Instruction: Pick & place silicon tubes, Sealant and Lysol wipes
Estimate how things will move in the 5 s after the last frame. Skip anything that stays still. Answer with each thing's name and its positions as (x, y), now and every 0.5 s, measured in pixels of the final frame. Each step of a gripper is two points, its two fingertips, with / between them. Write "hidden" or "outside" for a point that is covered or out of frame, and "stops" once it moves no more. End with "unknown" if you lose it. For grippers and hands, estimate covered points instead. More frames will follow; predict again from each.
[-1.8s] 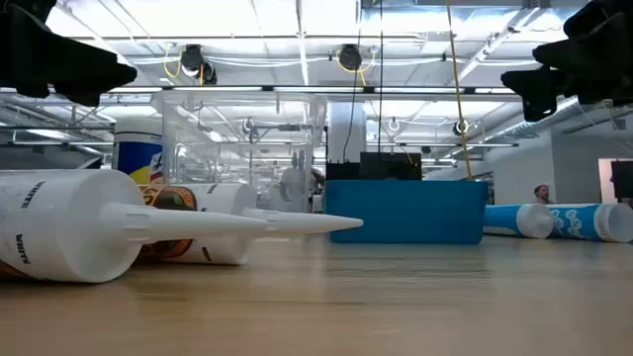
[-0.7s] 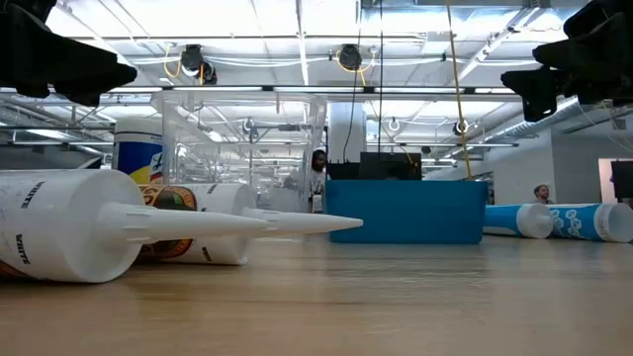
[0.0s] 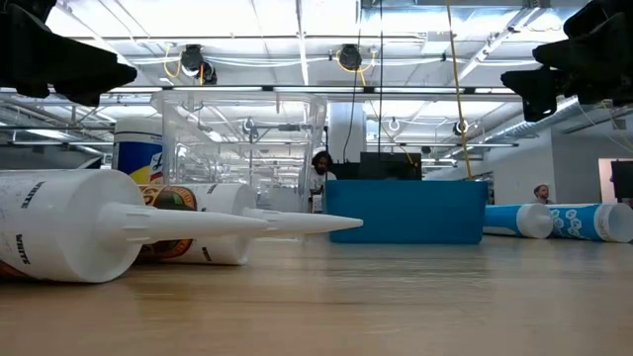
robot's right gripper: (531, 75)/(503, 93) (531, 75)/(503, 94) (531, 75)/(503, 94) (531, 75)/(503, 94) (531, 75)/(503, 94) (531, 75)/(503, 94) (531, 75)/(503, 94) (532, 50)/(503, 73) (531, 16)/(503, 48) (479, 85)/(484, 95) (473, 148)/(483, 147)

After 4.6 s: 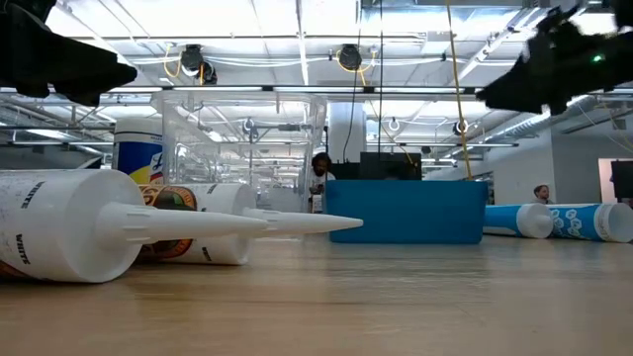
blue and white silicone tube: (500, 220) (496, 220) (492, 220) (487, 220) (482, 220) (480, 206) (449, 141) (419, 86) (388, 71) (384, 133) (391, 131)
blue and white silicone tube: (568, 222) (568, 222) (568, 222) (568, 222) (568, 222) (566, 221) (557, 221) (550, 221) (551, 221) (559, 221) (562, 221)
blue plastic bin: (407, 212) (407, 212) (407, 212) (407, 212) (397, 212) (396, 212) (393, 211) (391, 211) (391, 211) (391, 211) (408, 211)
clear plastic container: (239, 164) (239, 164) (239, 164) (239, 164) (239, 164) (237, 164) (227, 163) (220, 162) stops
robot's right gripper: (474, 101)/(483, 106) (484, 163)/(494, 162) (481, 202)/(494, 199) (480, 231)/(491, 225) (498, 250)/(508, 243) (508, 244)/(513, 237) (482, 179)/(491, 180) (413, 84)/(411, 101) (375, 115)/(374, 125) (373, 157)/(384, 154) (387, 158)/(402, 154)

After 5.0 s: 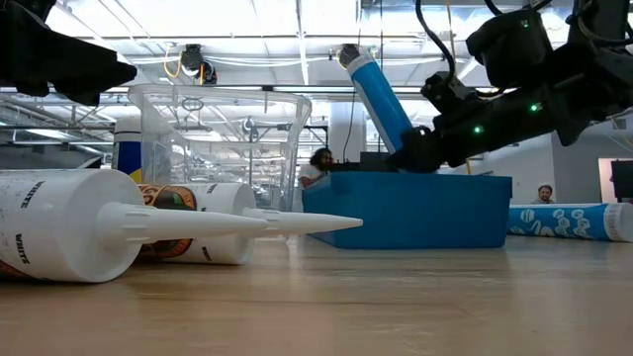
blue and white silicone tube: (391, 131) (399, 84) (407, 37) (410, 15) (364, 7) (318, 14) (309, 17) (277, 7) (189, 28) (183, 81) (209, 169)
blue plastic bin: (408, 211) (415, 211) (422, 211) stops
robot's left gripper: (137, 68)/(118, 57) (137, 68)/(118, 57) (137, 68)/(118, 57) (145, 47)/(129, 31) (168, 59)/(159, 35) outside outside outside outside (214, 64)/(227, 46) (210, 86)/(235, 61)
robot's right gripper: (387, 158)/(402, 154) (396, 146)/(413, 144) (392, 32)/(379, 47) (391, 23)/(377, 42) (345, 8)/(337, 27) (289, 25)/(291, 42) (289, 20)/(290, 39) (290, 7)/(291, 38) outside/(297, 15) outside/(299, 11) outside/(298, 22)

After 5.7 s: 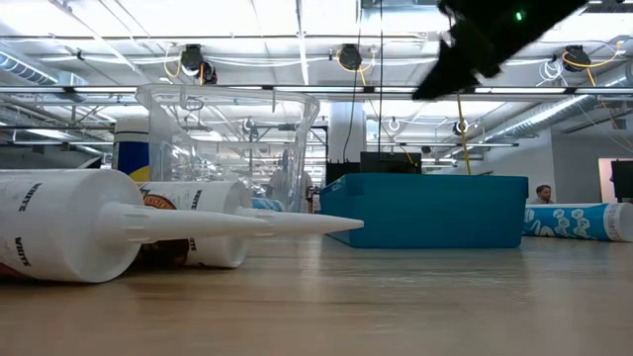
blue and white silicone tube: (562, 221) (562, 221) (562, 221) (553, 220) (541, 220) (540, 220) (541, 220) (544, 220) stops
robot's right gripper: (417, 102)/(431, 101) (463, 156)/(490, 147) (511, 215)/(531, 204) (537, 248)/(560, 240) (527, 250)/(559, 243) (527, 256)/(560, 251) (524, 254)/(555, 249) (524, 252)/(548, 249) stops

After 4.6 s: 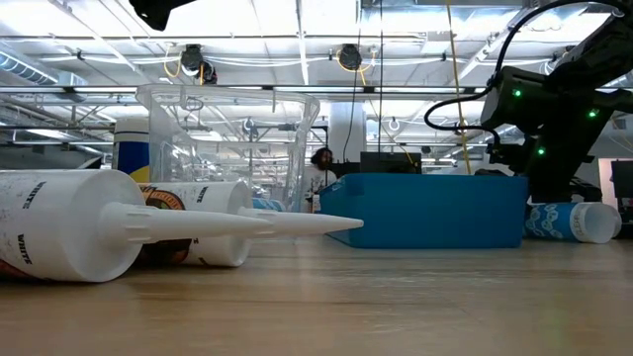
blue and white silicone tube: (547, 220) (547, 220) (546, 220) (546, 220) (545, 220) (545, 220) (542, 216) (524, 203) (479, 173) (432, 116) (405, 127)
robot's right gripper: (521, 251)/(543, 248) (521, 252)/(543, 248) (517, 251)/(541, 248) (517, 251)/(540, 248) (528, 258)/(551, 254) (523, 255)/(543, 251) (487, 224)/(503, 223) (471, 210)/(486, 209) (440, 174)/(453, 178) (398, 91)/(401, 107) (370, 115)/(374, 124)

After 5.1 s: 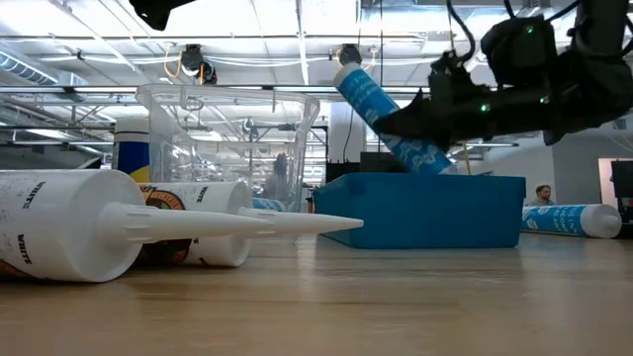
blue and white silicone tube: (401, 133) (404, 147) (412, 155) (407, 158) (404, 165) (411, 164) (369, 59) (375, 26) (368, 25) (362, 25) (357, 24)
blue plastic bin: (420, 211) (425, 211) (433, 211) (439, 211) (445, 211) (451, 211) stops
robot's left gripper: outside outside outside outside outside outside outside outside (287, 4)/outside outside outside
robot's right gripper: (369, 126)/(374, 133) (372, 143)/(382, 147) (385, 146)/(399, 148) (370, 138)/(384, 141) (376, 155)/(391, 153) (381, 150)/(396, 149) (349, 53)/(352, 65) outside/(343, 16) outside/(339, 15) outside/(337, 16) outside/(327, 13)

